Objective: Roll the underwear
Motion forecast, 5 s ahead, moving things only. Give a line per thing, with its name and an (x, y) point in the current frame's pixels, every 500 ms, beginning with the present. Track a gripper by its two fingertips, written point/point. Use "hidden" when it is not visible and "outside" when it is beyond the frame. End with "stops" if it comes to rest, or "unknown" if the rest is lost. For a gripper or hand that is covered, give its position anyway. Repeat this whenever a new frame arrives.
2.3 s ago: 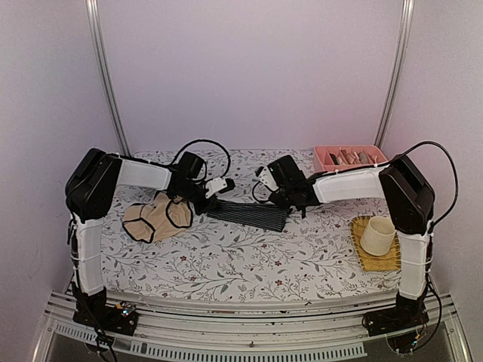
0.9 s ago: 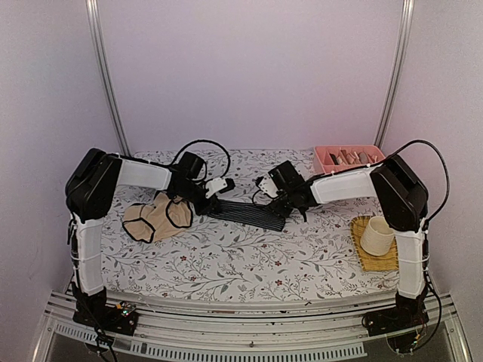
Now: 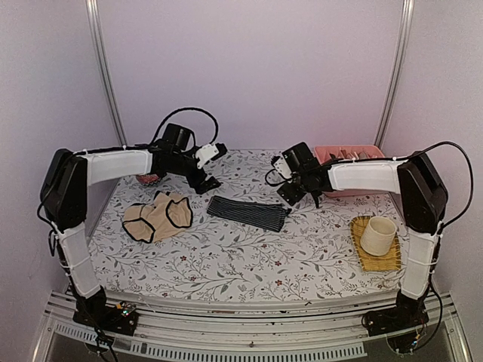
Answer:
dark striped underwear: (248, 214) (247, 214) (246, 216) (246, 218) (257, 223) (257, 223) (257, 223) (257, 223) (252, 223) (249, 226) (248, 227)
robot's left gripper: (208, 163)/(219, 185) (195, 179)/(207, 202) (192, 185)/(203, 207) (204, 171)/(215, 192) (229, 163)/(240, 184) (213, 159)/(221, 185) (223, 193)/(226, 220) (219, 198)/(222, 226) (212, 197)/(216, 224) (207, 208)/(207, 232) (218, 234)/(214, 255)
robot's right gripper: (286, 193)/(304, 174) (285, 215)/(301, 196) (275, 236)/(289, 214) (283, 218)/(305, 197) (282, 222)/(299, 198) (276, 240)/(282, 209) (279, 264)/(273, 234) (273, 252)/(268, 232) (260, 244)/(260, 241) (250, 252)/(250, 250) (249, 251)/(250, 250)

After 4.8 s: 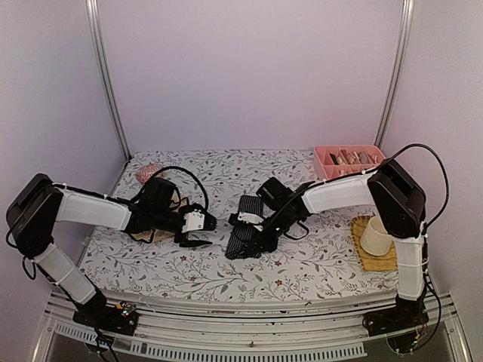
dark striped underwear: (248, 228) (248, 227) (248, 227) (252, 228) (256, 229) (259, 229) (260, 224) (260, 223) (259, 223) (258, 223) (254, 221)
robot's left gripper: (214, 219)/(211, 243) (224, 238)/(220, 259) (236, 241)/(233, 260) (244, 247)/(243, 254) (251, 257)/(251, 258) (253, 253)/(253, 254) (254, 247)/(254, 248) (253, 246)/(253, 247) stops
robot's right gripper: (248, 253)/(249, 251) (251, 250)/(251, 249) (252, 250)/(253, 249) (255, 250)/(255, 249) (265, 255)/(269, 250) (278, 262)/(283, 242) (267, 273)/(265, 252) (255, 265)/(254, 256) (262, 253)/(262, 243) (264, 251)/(264, 238) (259, 245)/(260, 239)

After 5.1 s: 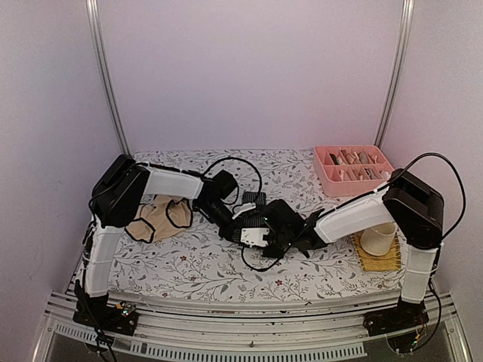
robot's left gripper: (249, 244)/(249, 245) (235, 227)/(238, 244) (226, 219)/(227, 243) (231, 236)/(230, 258) (240, 242)/(238, 260) (245, 242)/(243, 254) (247, 246)/(246, 249) (250, 247)/(250, 249) stops
robot's right gripper: (258, 244)/(258, 241) (254, 250)/(255, 247) (255, 249)/(255, 247) (255, 250)/(256, 248) (255, 252)/(256, 251) (255, 252)/(256, 251) (256, 253)/(256, 252) (266, 251)/(269, 244) (282, 248)/(287, 232) (274, 258)/(276, 238) (258, 253)/(257, 235)

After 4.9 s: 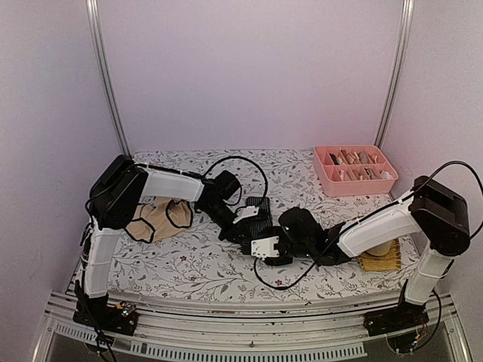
dark striped underwear: (258, 224) (258, 224) (255, 227) (259, 233) (264, 235) (265, 235) stops
robot's left gripper: (251, 246)/(251, 247) (251, 247)/(251, 248) (252, 248)/(250, 254) (242, 232)/(238, 256) (238, 232)/(236, 258) (250, 244)/(246, 265) (252, 242)/(249, 258) (253, 245)/(249, 260) (254, 252)/(253, 255) (255, 253)/(255, 254) (257, 251)/(257, 252)
robot's right gripper: (259, 254)/(259, 235) (260, 248)/(260, 241) (261, 250)/(261, 248) (259, 258)/(260, 256) (260, 257)/(261, 255) (259, 256)/(260, 255) (260, 257)/(261, 257) (261, 257)/(261, 256) (261, 256)/(262, 256) (271, 252)/(275, 247) (285, 259)/(289, 245)

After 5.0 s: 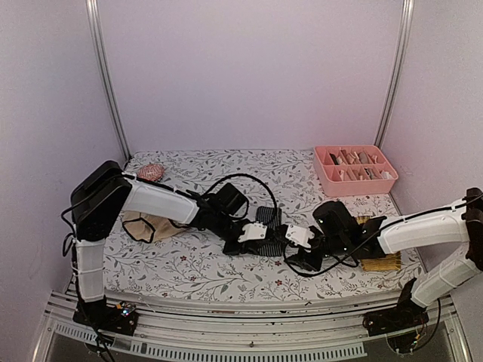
robot's left gripper: (257, 251)/(257, 252) (258, 248)/(258, 248) (256, 246)/(256, 247) (256, 246)/(256, 247) (253, 238)/(252, 247) (235, 211)/(234, 234) (245, 230)/(241, 256) (257, 236)/(254, 256) (258, 241)/(254, 257) (257, 252)/(256, 253) (262, 256)/(262, 258)
robot's right gripper: (285, 260)/(290, 245) (278, 259)/(282, 241) (269, 259)/(270, 242) (266, 252)/(268, 238) (267, 250)/(268, 247) (270, 250)/(270, 247) (267, 251)/(268, 249) (265, 252)/(266, 251) (266, 254)/(267, 253) (267, 255)/(267, 254) (285, 242)/(290, 233)

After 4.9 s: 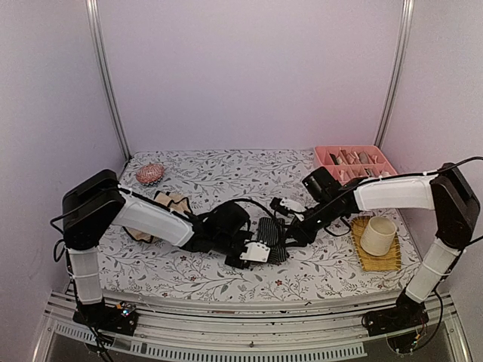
dark striped underwear: (272, 241) (273, 237) (272, 235) (271, 235) (270, 235) (266, 235) (267, 238) (264, 243) (265, 247) stops
robot's left gripper: (261, 256)/(260, 257) (265, 252)/(265, 253) (262, 249)/(262, 250) (261, 249)/(260, 250) (260, 249)/(259, 251) (247, 221)/(245, 239) (229, 210)/(228, 235) (243, 234)/(239, 257) (252, 244)/(248, 263) (252, 250)/(249, 263) (252, 255)/(251, 258)
robot's right gripper: (282, 245)/(286, 237) (296, 256)/(301, 242) (278, 259)/(281, 244) (273, 258)/(275, 243) (271, 252)/(272, 248) (269, 251)/(270, 248) (266, 253)/(267, 249) (262, 255)/(263, 253) (260, 260)/(260, 259) stops

